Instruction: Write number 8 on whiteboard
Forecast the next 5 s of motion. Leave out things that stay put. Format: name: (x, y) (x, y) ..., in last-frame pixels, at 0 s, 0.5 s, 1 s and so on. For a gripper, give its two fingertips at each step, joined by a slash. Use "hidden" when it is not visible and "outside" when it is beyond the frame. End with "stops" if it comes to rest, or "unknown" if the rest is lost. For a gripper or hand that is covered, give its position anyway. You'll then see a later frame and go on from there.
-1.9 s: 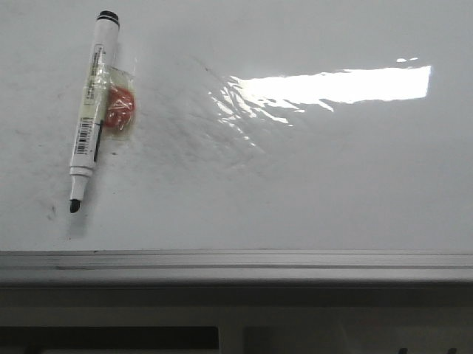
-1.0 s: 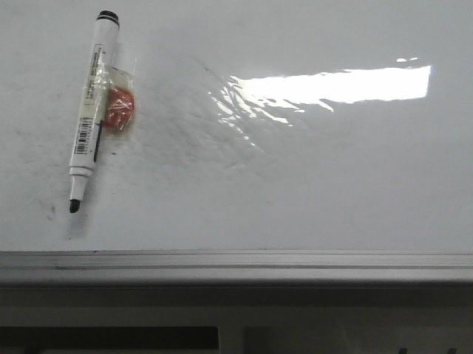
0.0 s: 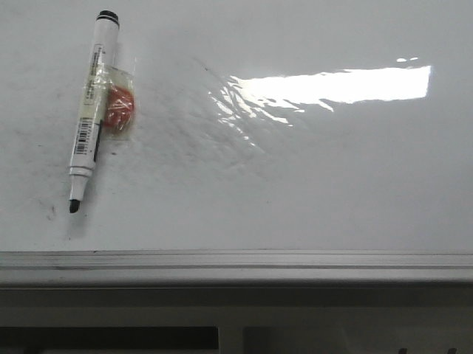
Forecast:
white marker with red magnet: (96, 111) (96, 111) (96, 111) (96, 111) (96, 111) (96, 111) (98, 110) (137, 97) (175, 100) (181, 104) (205, 73)
left gripper: outside outside outside outside outside (104, 140)/(78, 127) (115, 144)/(89, 131) (135, 141)/(112, 120) (163, 156)/(143, 121) (167, 162)/(149, 123) (120, 117)/(104, 86)
right gripper: outside outside outside outside outside outside outside outside (220, 35)/(312, 33) (191, 61)/(240, 63) outside

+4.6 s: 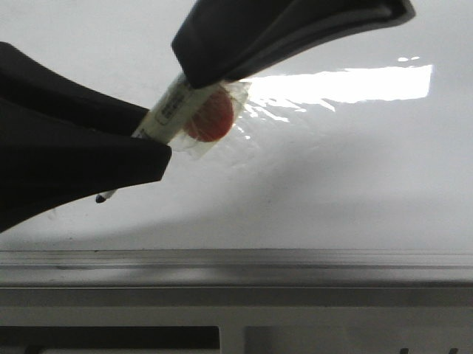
white marker with red magnet: (181, 105) (211, 64) (241, 24) (261, 11) (265, 39) (265, 43) (255, 11) (214, 87) (211, 87) (199, 87) (164, 95)
left gripper: (167, 163)/(149, 124) (108, 105)/(92, 77) (49, 47)/(36, 30) (14, 14)/(1, 2) (15, 16)/(1, 3) (15, 19)/(1, 4) (16, 21)/(1, 6) (154, 96)/(130, 60) (194, 134)/(172, 93) (188, 140)/(169, 109) (160, 141)/(138, 119)
right gripper: (183, 68)/(222, 71) outside outside outside outside (276, 13)/(306, 21) outside (211, 32)/(249, 41) (206, 32)/(245, 42) (195, 26)/(238, 40) outside

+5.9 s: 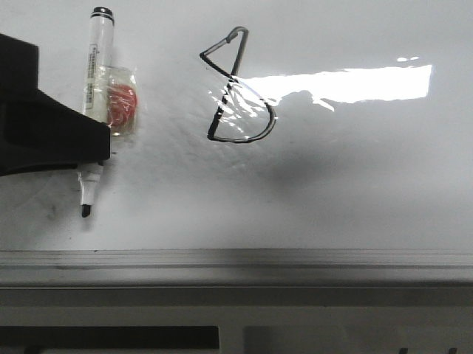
left gripper: (109, 143)/(83, 136) (120, 131)/(80, 140) outside outside outside outside outside outside outside outside outside

